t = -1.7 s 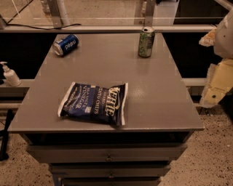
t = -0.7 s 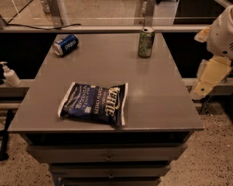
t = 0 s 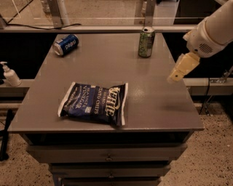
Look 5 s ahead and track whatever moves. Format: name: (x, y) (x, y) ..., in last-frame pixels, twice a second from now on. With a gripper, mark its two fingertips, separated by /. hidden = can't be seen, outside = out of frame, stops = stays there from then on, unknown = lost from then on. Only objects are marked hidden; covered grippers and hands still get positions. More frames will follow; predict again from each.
green soda can: (146, 43) (146, 43) (146, 43) (146, 42) (146, 42) (146, 42) (146, 42) (145, 42) (142, 43) (135, 40) (122, 34)
robot gripper: (170, 80)/(184, 37) (160, 73)/(177, 38) (150, 65)/(170, 38) (141, 60)/(163, 39) (135, 60)/(157, 40) (130, 60)/(154, 41) (130, 58)/(155, 40) (131, 53)/(151, 39) (130, 48)/(141, 39) (125, 43)/(131, 37) (112, 37)/(118, 31)

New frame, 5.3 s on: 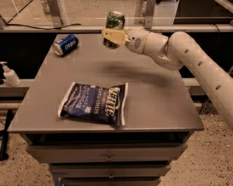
green soda can: (114, 30) (108, 30) (97, 31) (87, 30) (78, 29) (71, 32) (69, 39) (68, 43) (68, 46) (69, 48) (69, 49)
robot gripper: (103, 33)/(110, 28) (97, 33)/(104, 28) (87, 34)/(95, 28) (77, 35)/(86, 28) (68, 35)/(77, 27) (62, 39)/(70, 30) (61, 45)/(69, 36) (59, 49)/(68, 40) (57, 53)/(69, 41) (55, 56)/(72, 42) (56, 59)/(77, 42)

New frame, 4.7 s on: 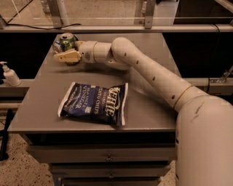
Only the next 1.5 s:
robot gripper: (54, 57)/(73, 42) (57, 60)/(79, 42) (70, 58)/(93, 39) (92, 47)/(116, 26)

